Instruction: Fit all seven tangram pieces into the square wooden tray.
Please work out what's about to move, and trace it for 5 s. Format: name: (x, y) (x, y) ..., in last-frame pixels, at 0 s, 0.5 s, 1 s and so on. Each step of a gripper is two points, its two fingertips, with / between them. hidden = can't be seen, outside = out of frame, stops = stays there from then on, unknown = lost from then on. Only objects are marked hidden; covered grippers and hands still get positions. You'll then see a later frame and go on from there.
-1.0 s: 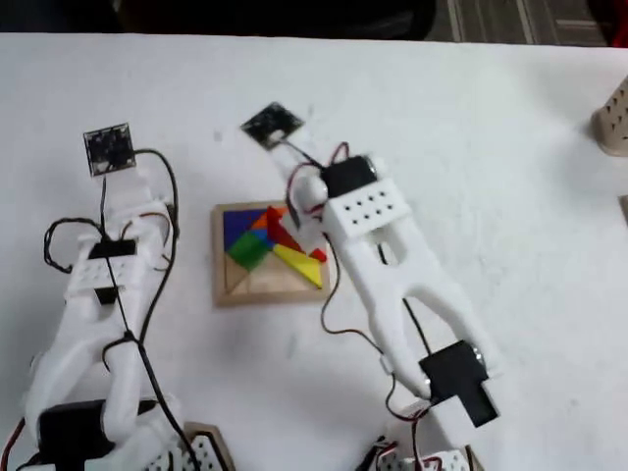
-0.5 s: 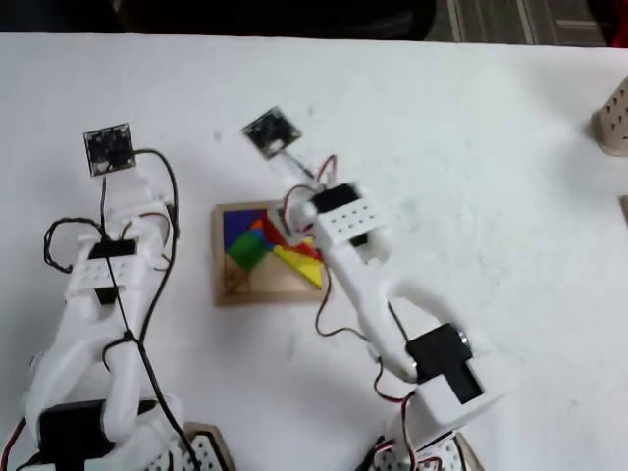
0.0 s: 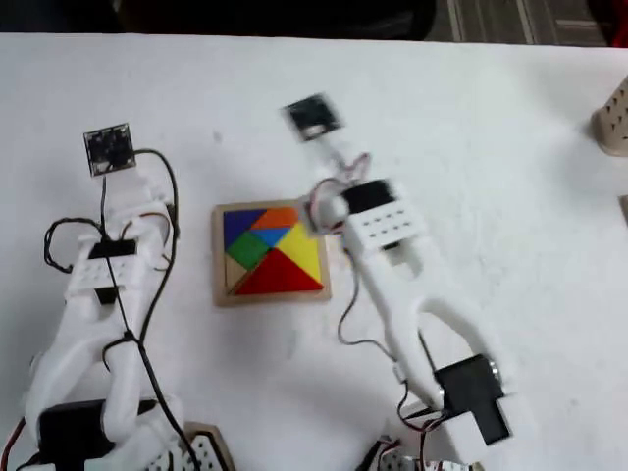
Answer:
left gripper: (147, 221)/(163, 219) (238, 251)/(252, 256) (291, 273)/(304, 282) (273, 272)/(286, 281) (208, 271)/(223, 275) (171, 286)/(188, 287) (170, 307)/(187, 309) (170, 329)/(186, 332) stops
right gripper: (313, 229)/(333, 218) (349, 218)/(371, 211) (371, 212)/(394, 207) (370, 214)/(393, 209) (375, 244)/(397, 239) (384, 284)/(404, 278) (392, 319)/(410, 312) (400, 354)/(416, 346) (391, 356)/(407, 347) (372, 364)/(387, 353) (372, 364)/(387, 353)

